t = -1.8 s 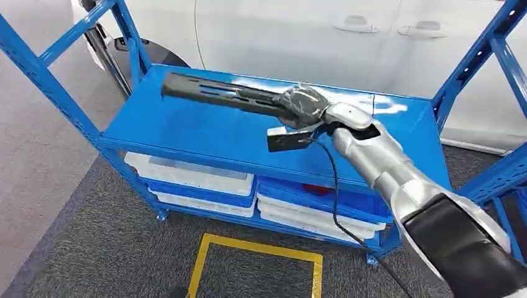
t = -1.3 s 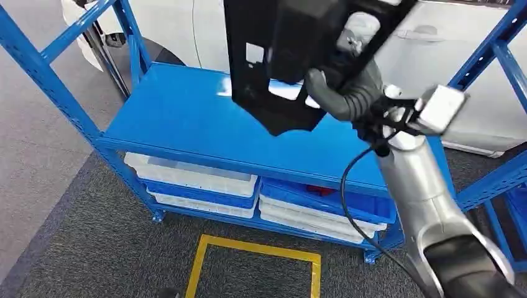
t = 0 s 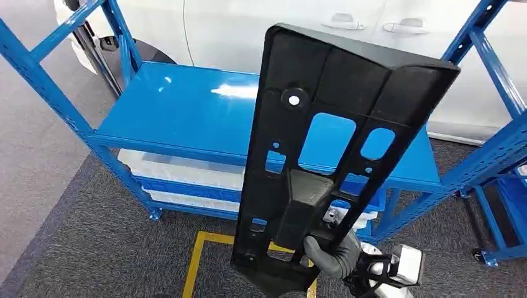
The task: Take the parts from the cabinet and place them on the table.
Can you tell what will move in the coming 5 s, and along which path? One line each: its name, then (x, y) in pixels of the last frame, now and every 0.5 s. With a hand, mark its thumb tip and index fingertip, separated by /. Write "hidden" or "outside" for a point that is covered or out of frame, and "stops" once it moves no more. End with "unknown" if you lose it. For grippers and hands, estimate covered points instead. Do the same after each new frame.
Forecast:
black plastic license plate bracket: (323, 155) (328, 141) (339, 123) (354, 119) (366, 111) (363, 109) (362, 104) (358, 101) (353, 102) (351, 105) (348, 105)
right robot hand: (309, 239)/(329, 214) (312, 225)/(332, 201) (317, 210)/(339, 186) (329, 203)/(352, 183) (338, 194)/(361, 177) (338, 192)/(361, 175) (337, 187)/(359, 169) (335, 183)/(357, 165) (332, 184)/(354, 166) (331, 186)/(352, 168) (329, 186)/(350, 167)

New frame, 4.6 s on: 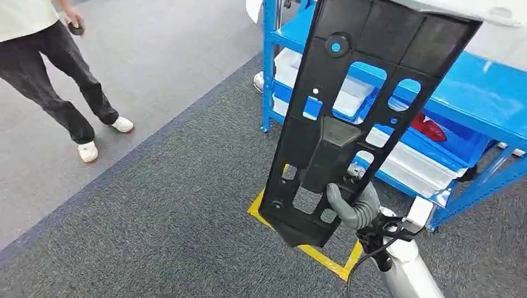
black plastic license plate bracket: (350, 105) (348, 105) (347, 104) (348, 107) (347, 108) (338, 108) (340, 108) (342, 108) (344, 108) (348, 111) (351, 111)

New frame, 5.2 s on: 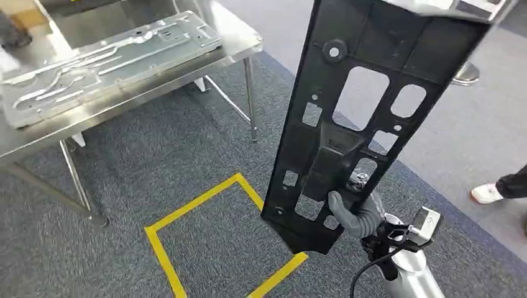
black plastic license plate bracket: (352, 110) (357, 110) (359, 106) (360, 100) (358, 99) (358, 100) (357, 101) (357, 100) (358, 99) stops
robot's right hand: (320, 197) (320, 198) (322, 194) (322, 188) stops

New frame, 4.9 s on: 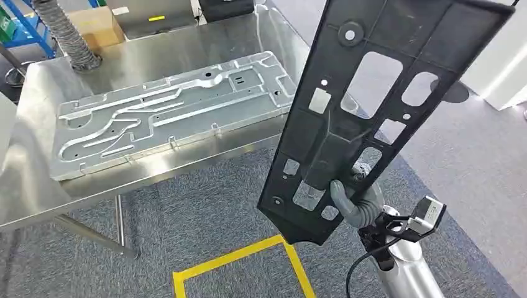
black plastic license plate bracket: (361, 97) (363, 98) (375, 97) (326, 58) (282, 51) (272, 103) (269, 136) (265, 143) (277, 144) (307, 149) (328, 152)
right robot hand: (335, 183)/(357, 167) (335, 184)/(357, 169) (343, 184)/(364, 170) (314, 106)/(332, 87) (288, 66)/(295, 46) (282, 107)/(275, 90) (279, 130)/(269, 107) (278, 135)/(265, 108) (282, 139)/(267, 105) (289, 138)/(274, 98) (279, 136)/(262, 98)

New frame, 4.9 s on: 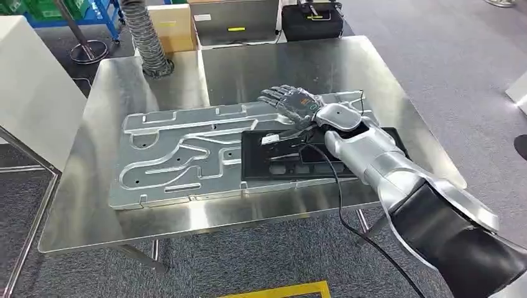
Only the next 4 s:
black plastic license plate bracket: (324, 153) (340, 150) (329, 128) (317, 107) (282, 84) (261, 68) (250, 54) (270, 45) (277, 32)
right robot hand: (276, 137)/(258, 99) (291, 132)/(277, 93) (301, 109)/(287, 72) (311, 87)/(298, 52) (309, 88)/(311, 58) (322, 118)/(330, 93) outside outside outside

